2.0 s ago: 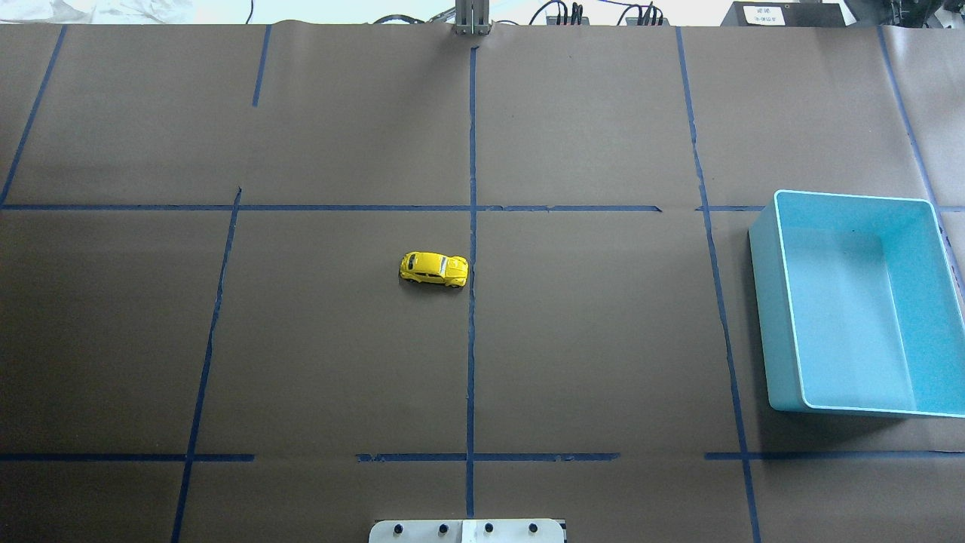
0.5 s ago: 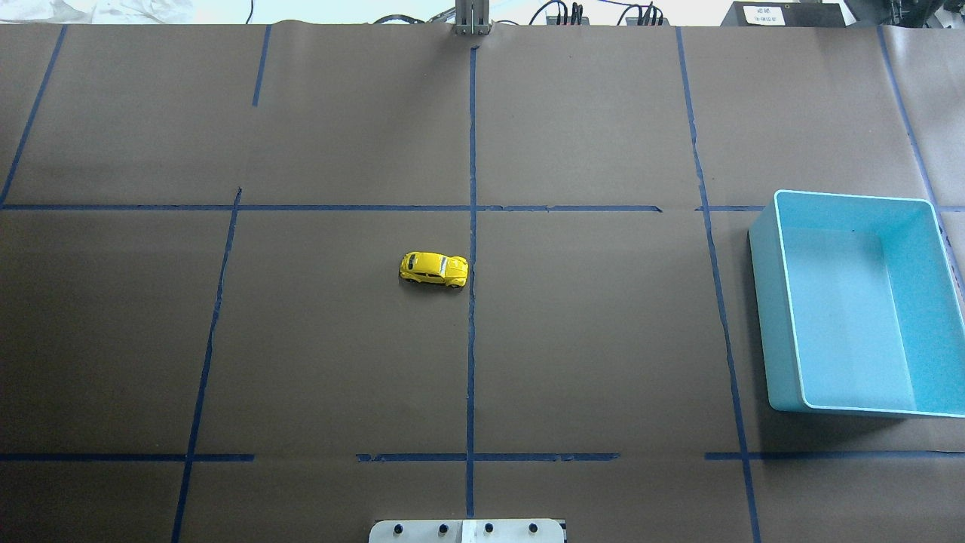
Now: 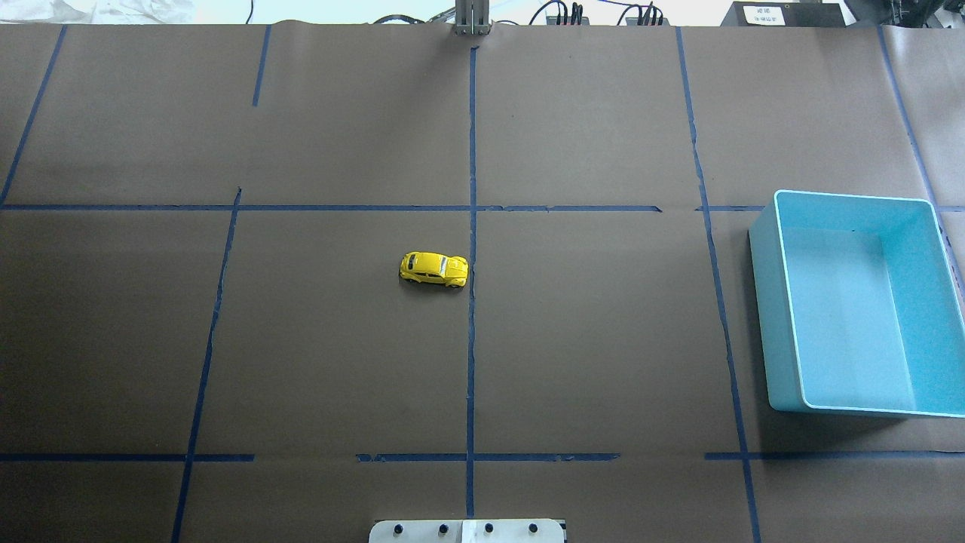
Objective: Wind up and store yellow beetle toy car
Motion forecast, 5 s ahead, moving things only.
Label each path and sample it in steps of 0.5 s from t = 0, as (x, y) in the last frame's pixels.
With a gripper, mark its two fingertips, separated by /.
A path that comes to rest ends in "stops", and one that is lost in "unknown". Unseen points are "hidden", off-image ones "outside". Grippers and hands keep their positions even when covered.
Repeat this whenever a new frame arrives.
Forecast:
robot's left gripper: outside outside (22, 128)/(68, 169) (150, 163)/(161, 222) (256, 221)/(248, 280) (339, 231)/(322, 286) (393, 231)/(379, 282) (424, 235)/(414, 285) (428, 237)/(417, 287) (433, 232)/(423, 282) (438, 243)/(428, 292)

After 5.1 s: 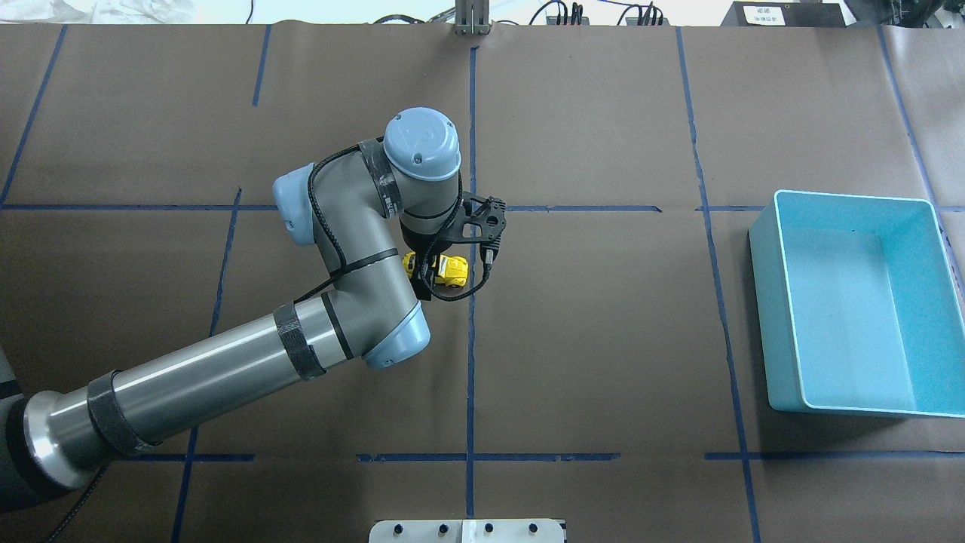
yellow beetle toy car: (434, 270) (434, 270) (435, 269) (435, 263) (425, 260) (426, 266) (435, 275) (441, 281) (436, 276) (417, 272) (384, 266)
robot's left gripper: (438, 244)/(428, 292) (436, 248)/(427, 291) (437, 253)/(430, 286) (437, 253)/(432, 277) (423, 247)/(418, 272) (429, 253)/(423, 278) (440, 269)/(437, 294) (442, 272)/(438, 297) (439, 266)/(435, 291) (419, 261)/(414, 285) (388, 256)/(382, 280)

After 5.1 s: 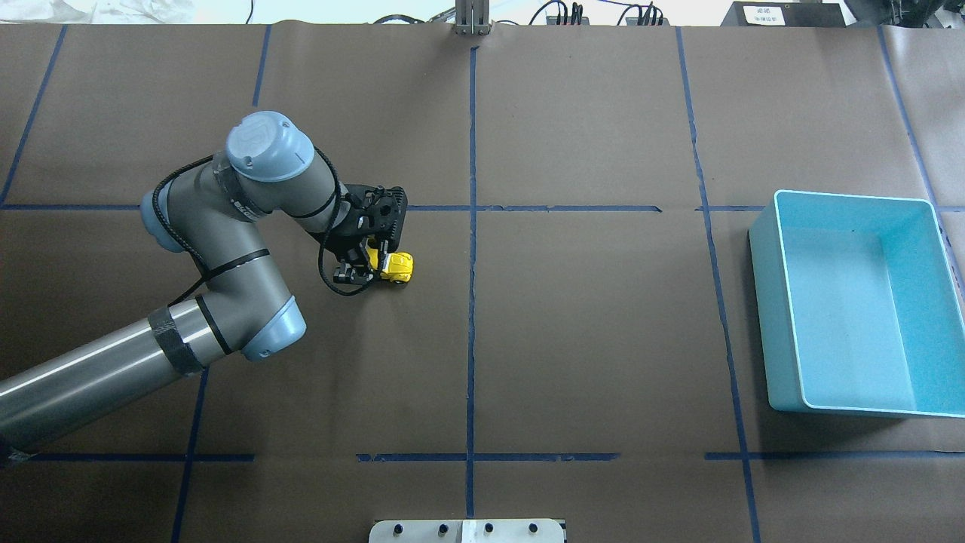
yellow beetle toy car: (380, 265) (371, 267) (490, 280) (574, 288) (657, 296) (716, 302) stops
robot's left gripper: (383, 255)/(377, 279) (359, 250)/(349, 286) (356, 240)/(344, 289) (334, 212)/(326, 262) (257, 172)/(257, 223) (162, 136)/(174, 184) (46, 105)/(78, 146) outside outside outside outside
robot's right gripper: outside outside outside outside outside outside (933, 223)/outside (843, 234)/(885, 203) (781, 240)/(820, 198) (774, 245)/(810, 200) (743, 283)/(773, 238)

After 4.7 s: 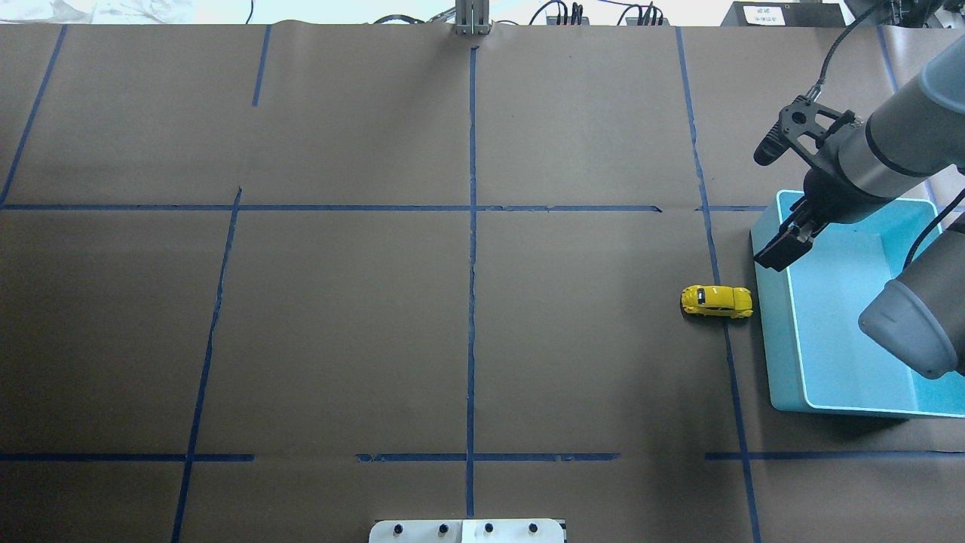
robot's right gripper: (762, 260)/(796, 214) (723, 307)/(749, 259) (722, 335)/(727, 280) (739, 336)/(734, 281) (748, 326)/(740, 272) (743, 320)/(735, 267) (727, 313)/(720, 261) (718, 310)/(711, 258) (719, 309)/(712, 259) (721, 314)/(714, 264) (720, 316)/(714, 273)

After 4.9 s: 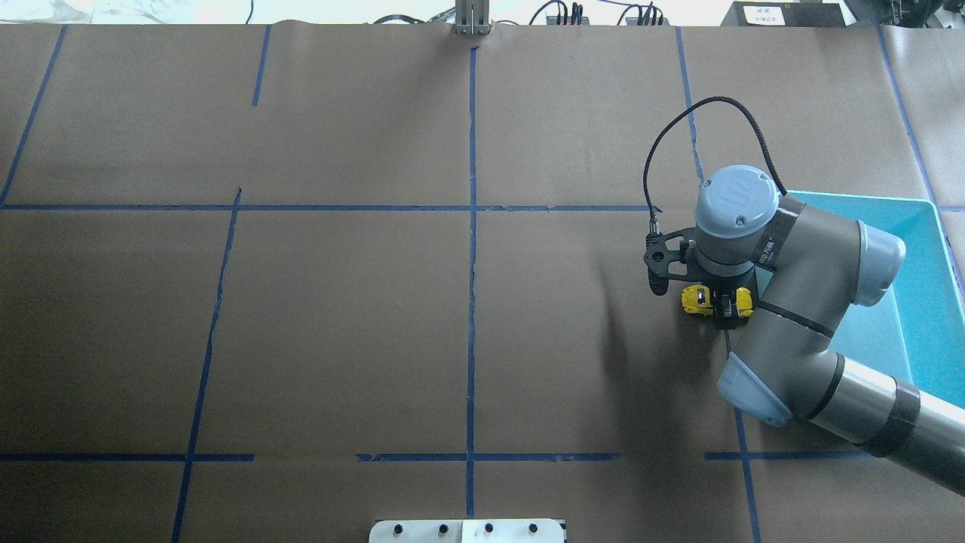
yellow beetle toy car: (716, 302) (714, 293) (720, 267) (729, 232) (790, 260) (835, 286) (843, 291) (829, 294) (825, 297) stops
robot's right gripper: (720, 317)/(714, 271) (715, 307)/(712, 282) (713, 277)/(712, 251) (729, 250)/(728, 223) (797, 279)/(791, 251) (844, 302)/(836, 274) (849, 305)/(840, 278) (837, 308)/(829, 282) (830, 312)/(821, 284) (833, 316)/(818, 264) (904, 267)/(901, 211)

